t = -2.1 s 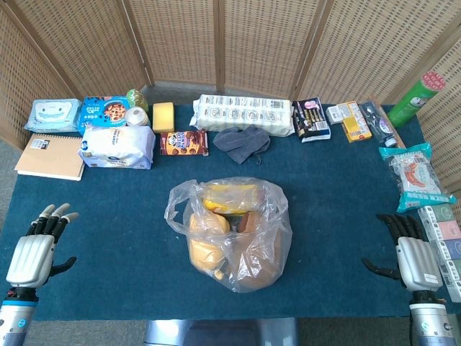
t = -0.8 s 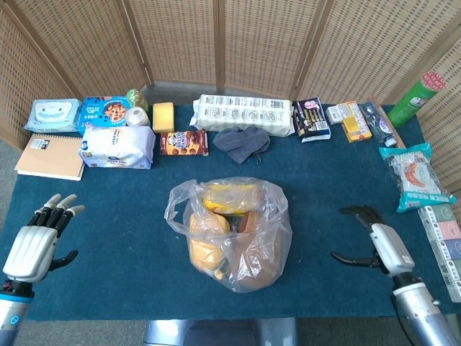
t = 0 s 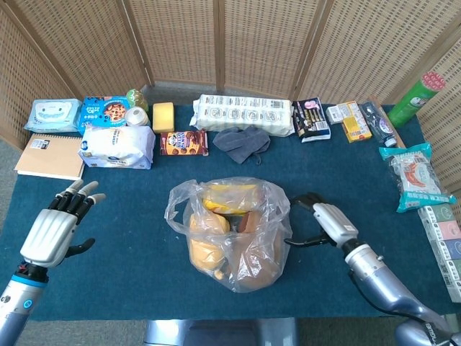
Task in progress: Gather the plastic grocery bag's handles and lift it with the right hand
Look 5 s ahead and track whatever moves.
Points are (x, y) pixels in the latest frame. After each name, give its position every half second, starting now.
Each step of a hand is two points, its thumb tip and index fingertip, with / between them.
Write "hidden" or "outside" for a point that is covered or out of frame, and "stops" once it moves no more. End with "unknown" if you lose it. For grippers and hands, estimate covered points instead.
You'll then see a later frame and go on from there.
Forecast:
right robot hand: (285, 240)/(290, 202) (267, 234)/(274, 200) (263, 208)/(254, 194) (266, 199)/(259, 187) (285, 210)/(278, 189) (297, 203)/(297, 183) (277, 214)/(277, 197) (256, 214)/(259, 200) (242, 205)/(240, 208) (255, 185)/(237, 208) (261, 184)/(235, 216)

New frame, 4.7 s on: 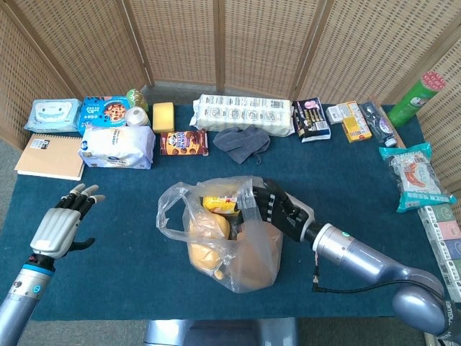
clear plastic grocery bag with food: (228, 232) (228, 232) (228, 232) (232, 228) (235, 226) stops
left robot hand: (94, 239)/(104, 197) (95, 239)/(104, 196) (95, 239)/(104, 196) (97, 236)/(108, 194) (113, 225)/(129, 188) (148, 216)/(169, 185) (181, 212)/(203, 188) (191, 209)/(210, 190) (191, 198)/(208, 172) (203, 188)/(227, 157) (223, 183)/(249, 150)
right robot hand: (264, 181)/(236, 208) (260, 185)/(235, 219) (270, 177)/(243, 214) (294, 163)/(264, 196) (311, 162)/(274, 193) (317, 163)/(275, 192) (319, 164)/(274, 192) (318, 166)/(271, 194) (318, 170)/(267, 195) (311, 179)/(254, 200) (304, 177)/(247, 200)

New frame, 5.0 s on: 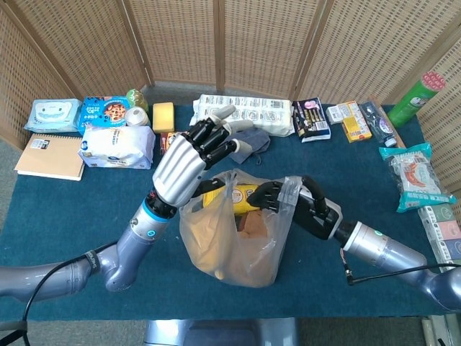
left robot hand: (225, 182)/(251, 149) (235, 182)/(264, 148) (241, 182)/(272, 147) (246, 181)/(278, 147) (250, 180)/(282, 146) (253, 178)/(286, 146) (256, 176)/(289, 141) (254, 173)/(276, 136) (253, 172)/(269, 135) (254, 174)/(271, 136) (255, 175)/(273, 136)
right robot hand: (304, 177)/(247, 200) (297, 174)/(244, 196) (290, 171)/(241, 192) (285, 169)/(236, 189) (284, 167)/(230, 189) (285, 165)/(225, 191) (281, 169)/(221, 195) (281, 171)/(227, 192) (282, 172)/(234, 194) (283, 171)/(234, 195) (284, 168)/(233, 193)

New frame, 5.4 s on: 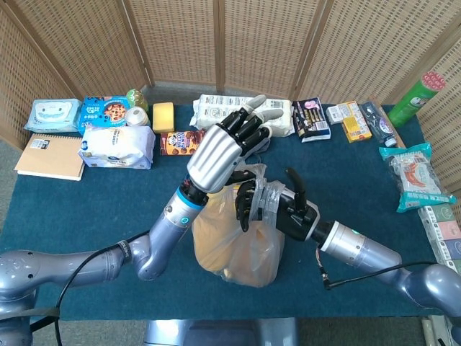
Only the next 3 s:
clear plastic grocery bag with food: (239, 228) (239, 228) (241, 226) (244, 224) (251, 220) (264, 213) (284, 201)
left robot hand: (256, 176)/(271, 134) (253, 179)/(279, 137) (240, 175)/(262, 131) (219, 180)/(238, 130) (181, 195)/(192, 144) (128, 223)/(128, 174) (97, 249)/(83, 199)
right robot hand: (289, 169)/(237, 196) (297, 163)/(246, 190) (306, 155)/(256, 185) (314, 150)/(262, 180) (310, 154)/(268, 174) (290, 170)/(274, 166) (317, 144)/(296, 141)

